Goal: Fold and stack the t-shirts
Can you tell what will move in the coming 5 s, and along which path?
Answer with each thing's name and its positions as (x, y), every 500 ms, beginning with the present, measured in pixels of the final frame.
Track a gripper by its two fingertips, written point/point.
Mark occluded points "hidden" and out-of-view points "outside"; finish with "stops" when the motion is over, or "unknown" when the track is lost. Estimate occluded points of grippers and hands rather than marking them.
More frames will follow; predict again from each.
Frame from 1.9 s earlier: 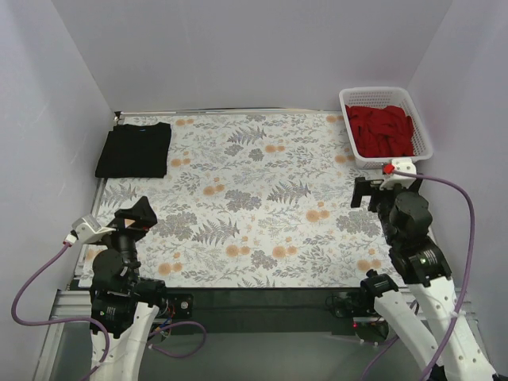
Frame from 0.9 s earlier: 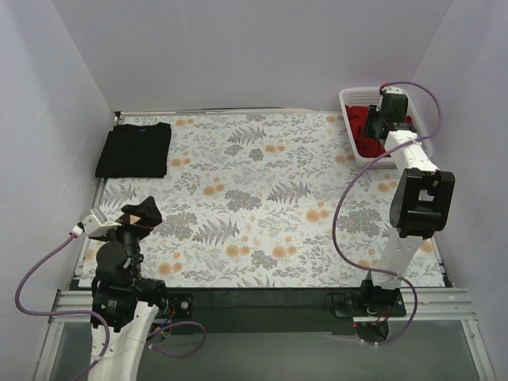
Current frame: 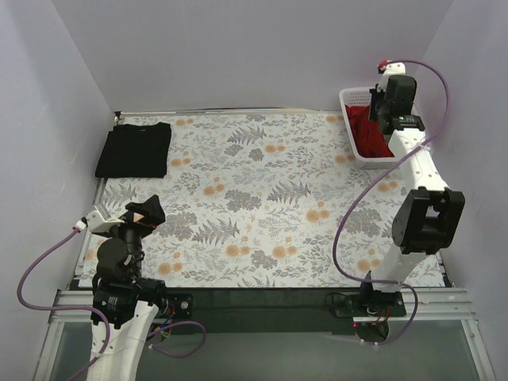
red t-shirt: (379, 130) (305, 107) (241, 187) (229, 208) stops
robot's left gripper: (131, 209)/(155, 194) (132, 208)/(156, 194) (135, 206)/(161, 194) (176, 206)/(200, 196) (199, 197)/(219, 195) (200, 206)/(220, 210) (202, 207)/(219, 213) (200, 203)/(213, 208) (205, 202)/(216, 207) (207, 205)/(214, 209) (209, 197)/(212, 198)
robot's right gripper: (375, 107)/(377, 107) (326, 23)/(328, 21) (299, 107)/(309, 103) (304, 180)/(317, 179) (292, 211)/(302, 209) (290, 214)/(299, 211) (289, 215)/(298, 213) (288, 217)/(295, 215) (287, 217)/(294, 216) (286, 219)/(293, 218) (285, 214)/(292, 213)

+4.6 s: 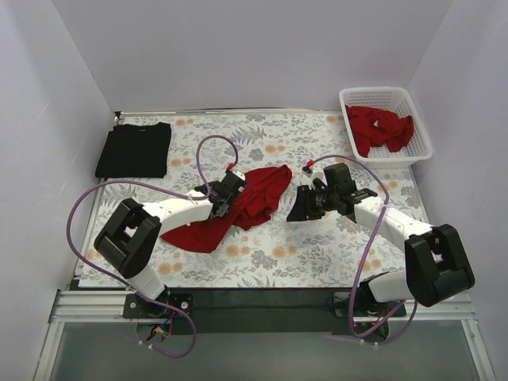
red t-shirt: (229, 208) (229, 208) (224, 207) (228, 200) (233, 191) (232, 201) (232, 205) (232, 205) (232, 205) (232, 205) (228, 195)
robot's left gripper: (207, 205)/(212, 208) (209, 194)/(211, 195) (201, 173)/(203, 173) (185, 169)/(188, 170) (161, 149)/(165, 149) (156, 177)/(159, 176) (158, 187)/(161, 186) stops
robot's right gripper: (286, 219)/(293, 218) (281, 211)/(288, 209) (266, 191)/(277, 191) (276, 195)/(277, 195) (322, 149)/(324, 149) (310, 205)/(313, 205) (320, 213)/(329, 214) (316, 224)/(325, 225) (313, 221)/(322, 221) (308, 219)/(317, 218) (317, 219)/(319, 219)

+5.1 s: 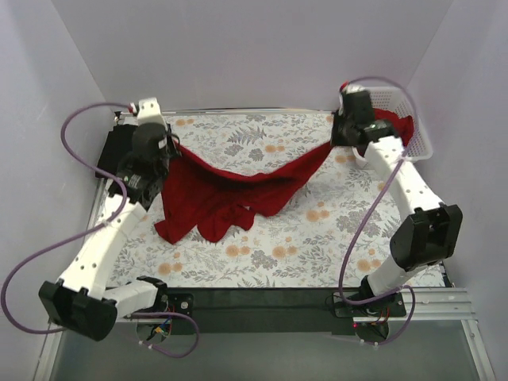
red t-shirt: (227, 193) (254, 108) (265, 140) (276, 171) (280, 199) (268, 197) (265, 189) (265, 192) (265, 198) (264, 205) (264, 206)
robot's left gripper: (164, 140)/(167, 139) (140, 29)/(144, 27) (91, 42)/(96, 42) (129, 44)/(134, 44) (173, 140)/(176, 139) (175, 139)/(177, 139) (181, 121)/(183, 120) (180, 131)/(182, 131) (182, 142)/(184, 142) (181, 164)/(184, 163) (182, 170)/(184, 169)
robot's right gripper: (335, 142)/(336, 142) (392, 39)/(394, 39) (474, 41)/(478, 41) (468, 10)/(471, 9) (343, 70)/(345, 69) (326, 107)/(327, 107) (334, 94)/(335, 94) (337, 105)/(339, 104) (341, 123)/(342, 123) (337, 161)/(339, 161) (336, 164)/(337, 164)

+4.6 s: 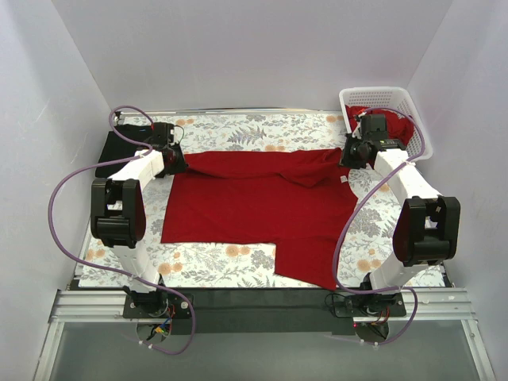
robot's left gripper: (182, 171)/(184, 170) (181, 175)/(183, 174) (168, 182)/(187, 174) (177, 219)/(191, 209) (169, 234)/(177, 224) (169, 210)/(178, 198) (184, 203)/(190, 189) (192, 201)/(197, 189) (185, 197)/(189, 188) (183, 192)/(186, 187) (181, 186)/(186, 182)
robot's right gripper: (338, 164)/(339, 164) (333, 176)/(335, 176) (327, 188)/(341, 192) (316, 223)/(328, 227) (325, 228)/(335, 236) (324, 215)/(337, 219) (317, 206)/(330, 209) (316, 207)/(329, 210) (315, 206)/(327, 209) (321, 202)/(333, 205) (314, 196)/(325, 196)

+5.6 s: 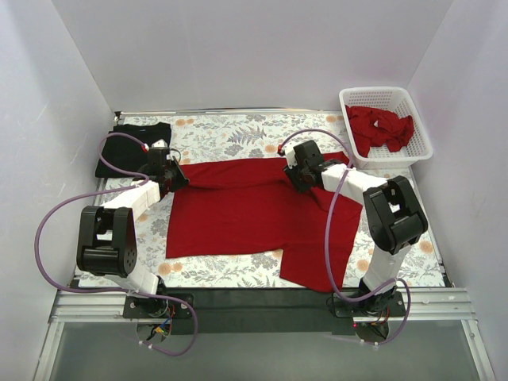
robot's left gripper: (183, 182)/(188, 180) (183, 182)/(188, 180) (183, 182)/(188, 180) (182, 183)/(187, 180) (179, 184)/(184, 181) (167, 188)/(175, 183) (172, 193)/(191, 182) (176, 221)/(188, 210) (158, 231)/(171, 216) (160, 185)/(173, 174) (171, 183)/(185, 175)
robot's right gripper: (296, 187)/(303, 182) (297, 190)/(302, 186) (299, 189)/(304, 185) (297, 188)/(298, 187) (285, 198)/(295, 194) (326, 193)/(337, 195) (329, 195)/(339, 198) (339, 206)/(347, 211) (344, 207)/(352, 213) (336, 158)/(344, 160) (329, 160)/(336, 161)

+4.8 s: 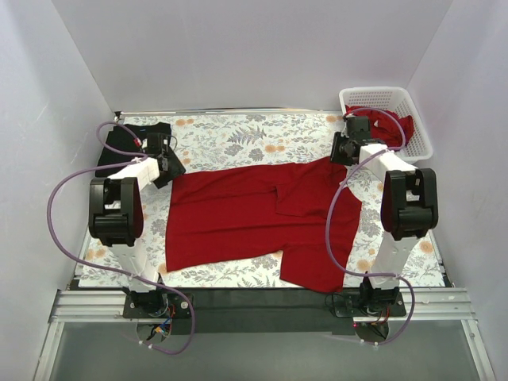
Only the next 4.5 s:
robot's left gripper: (167, 183)/(181, 174) (173, 179)/(182, 174) (174, 178)/(177, 176) (168, 174)/(171, 173) (164, 173)/(173, 169) (159, 168)/(175, 158) (164, 197)/(181, 184) (168, 196)/(185, 183) stops
robot's right gripper: (330, 160)/(337, 162) (330, 160)/(337, 161) (328, 161)/(334, 162) (335, 159)/(337, 159) (335, 151)/(342, 152) (327, 165)/(337, 167) (319, 198)/(327, 202) (317, 204)/(318, 205) (325, 200)/(326, 201) (329, 205)/(330, 205)

